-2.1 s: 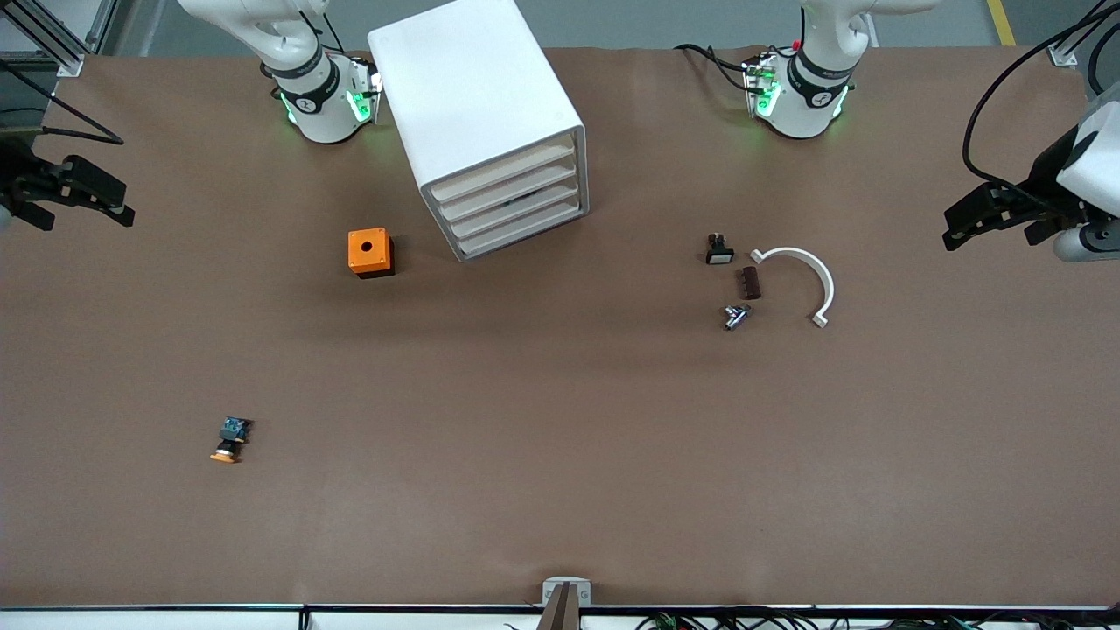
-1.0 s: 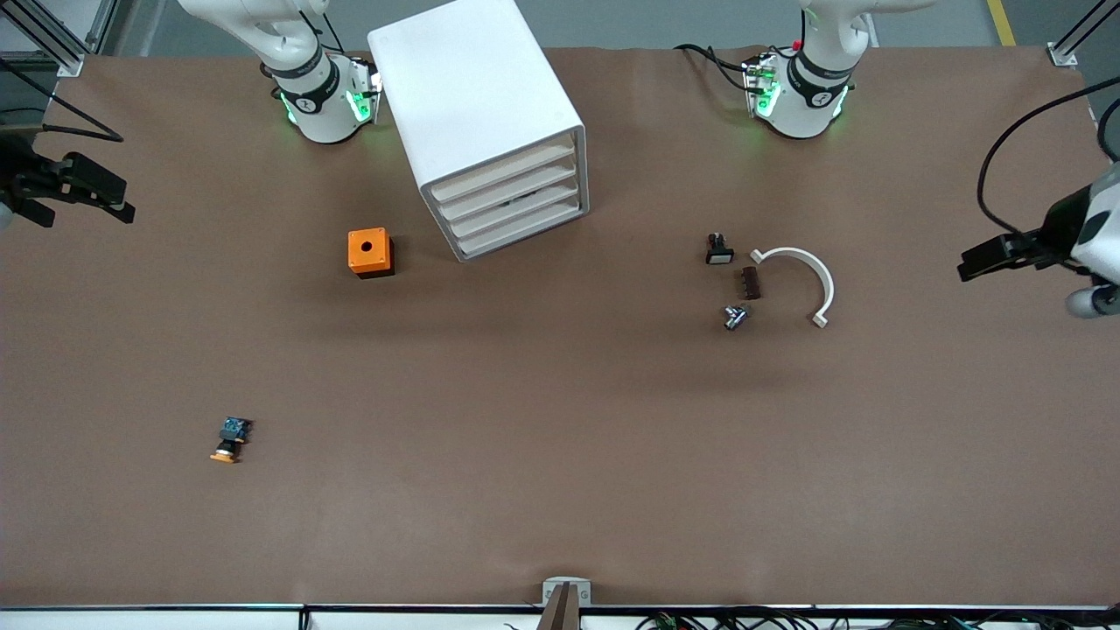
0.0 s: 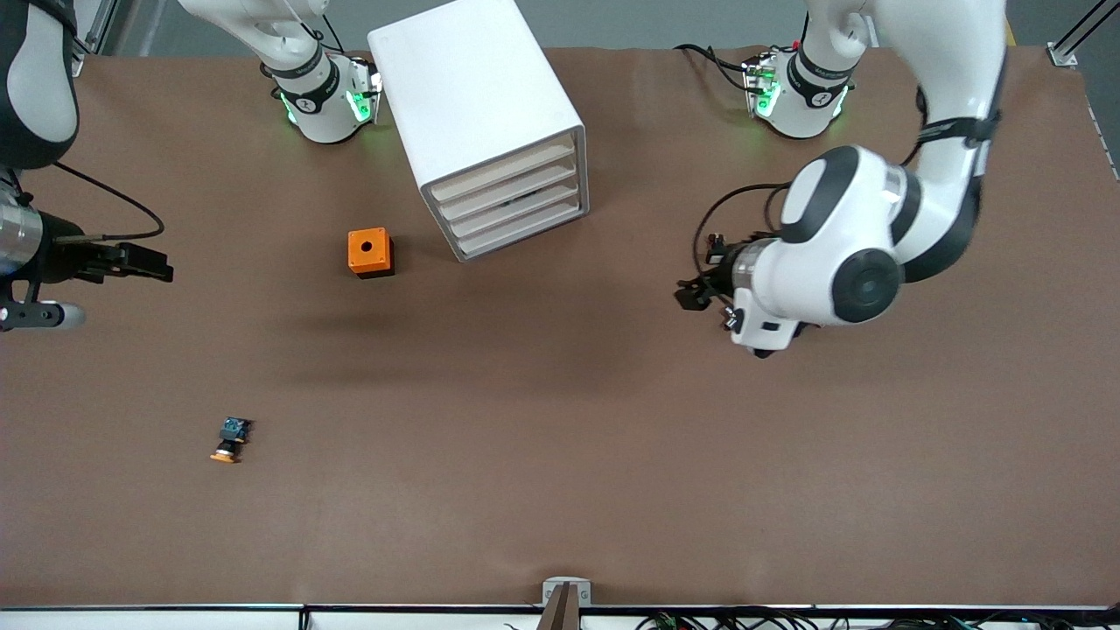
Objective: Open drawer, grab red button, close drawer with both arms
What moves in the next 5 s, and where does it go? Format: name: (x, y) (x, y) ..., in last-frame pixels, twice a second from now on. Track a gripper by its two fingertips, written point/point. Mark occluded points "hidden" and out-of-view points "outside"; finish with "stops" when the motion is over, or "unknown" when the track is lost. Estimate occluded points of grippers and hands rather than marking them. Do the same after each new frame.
white drawer: (504, 189) (504, 189) (504, 189) (504, 189) (504, 189) (504, 189) (504, 189) (505, 190) (511, 200) (520, 217) (525, 231)
red push button: hidden hidden hidden hidden hidden hidden hidden hidden (526, 184) (539, 211) (546, 227)
robot's left gripper: (685, 286)/(730, 252) (609, 285)/(631, 239) (579, 257)/(588, 214) (558, 237)/(559, 210) (555, 201)/(554, 181) (553, 178)/(552, 163) (547, 161)/(546, 155) (549, 161)/(548, 159) (561, 184)/(561, 182) (576, 220)/(576, 217) (581, 238)/(580, 230)
robot's right gripper: (105, 275)/(169, 274) (97, 282)/(162, 282) (128, 277)/(190, 288) (189, 267)/(248, 289) (219, 260)/(276, 287) (246, 258)/(300, 287) (281, 257)/(331, 290) (322, 261)/(369, 295) (407, 255)/(449, 290) (473, 251)/(510, 287) (500, 231)/(535, 267)

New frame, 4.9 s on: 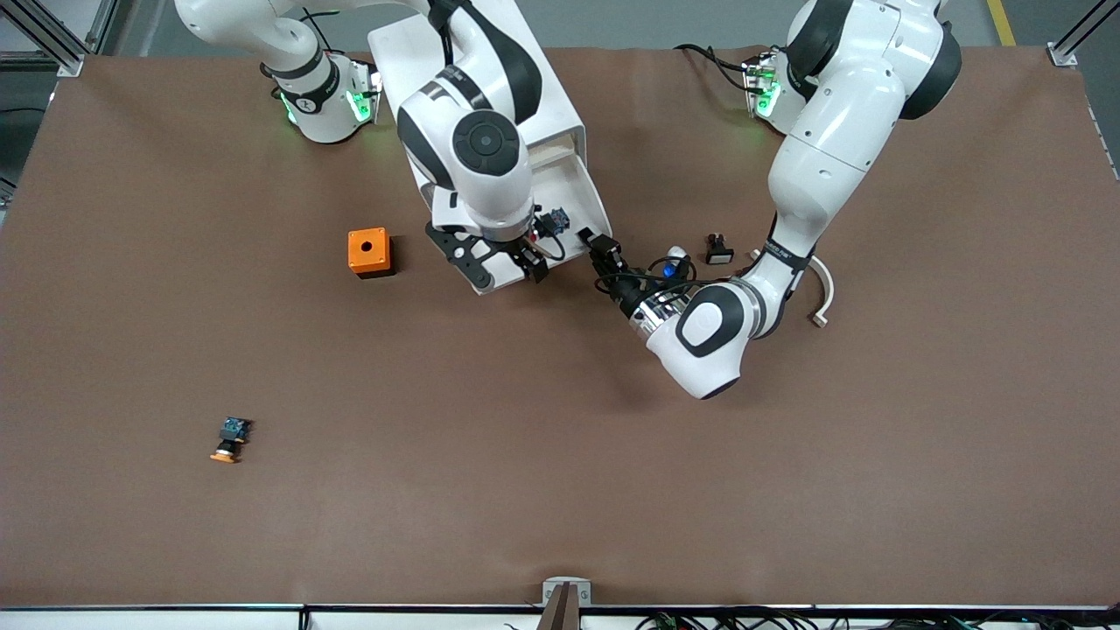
white drawer: (525, 231) (525, 231) (525, 231) (525, 231) (525, 231) (525, 231) (525, 231) (525, 231) (518, 216) (508, 197) (506, 194)
red push button: (546, 227) (546, 227) (546, 227) (546, 227) (546, 227) (524, 240) (404, 311) (283, 381) (264, 412) (274, 431) (276, 434)
robot's left gripper: (581, 234)/(581, 230) (579, 263)/(588, 233) (577, 288)/(603, 246) (586, 322)/(618, 283) (593, 358)/(632, 328) (585, 367)/(630, 344) (574, 362)/(620, 342) (535, 326)/(582, 309) (509, 290)/(555, 274) (494, 252)/(538, 235) (483, 230)/(526, 211)
robot's right gripper: (494, 237)/(529, 273) (514, 218)/(548, 254) (532, 213)/(565, 248) (534, 210)/(565, 243) (538, 215)/(557, 236) (529, 228)/(545, 245) (391, 293)/(414, 306) (255, 378)/(279, 383) (257, 413)/(281, 415) (264, 427)/(287, 428) (265, 434)/(288, 434)

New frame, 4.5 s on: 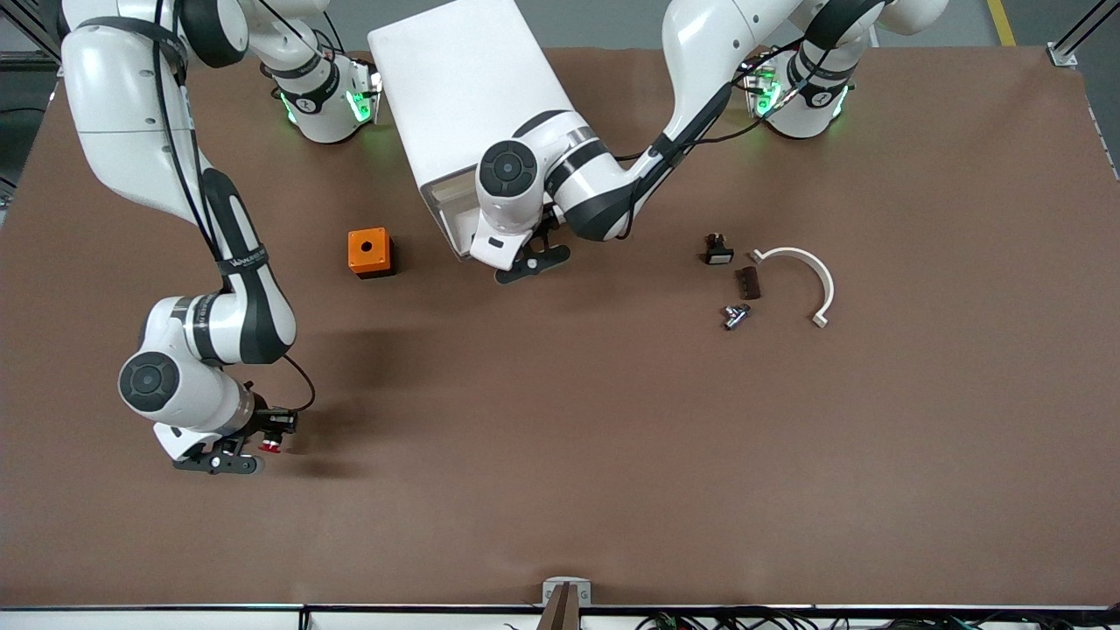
robot's left gripper: (493, 250)/(537, 233) (483, 229)/(525, 210) (480, 221)/(521, 200) (484, 237)/(525, 214) (549, 295)/(597, 266) (722, 295)/(777, 271) (844, 294)/(903, 277) (918, 272)/(982, 263) (947, 249)/(1010, 243) (952, 239)/(1016, 233) (983, 269)/(1052, 263)
robot's right gripper: (265, 427)/(287, 428) (264, 435)/(287, 435) (239, 446)/(289, 445) (215, 421)/(268, 420) (157, 350)/(220, 350) (131, 299)/(199, 298) (124, 296)/(190, 297) (98, 291)/(165, 294) (62, 257)/(134, 262) (44, 226)/(119, 232) (68, 227)/(140, 231)

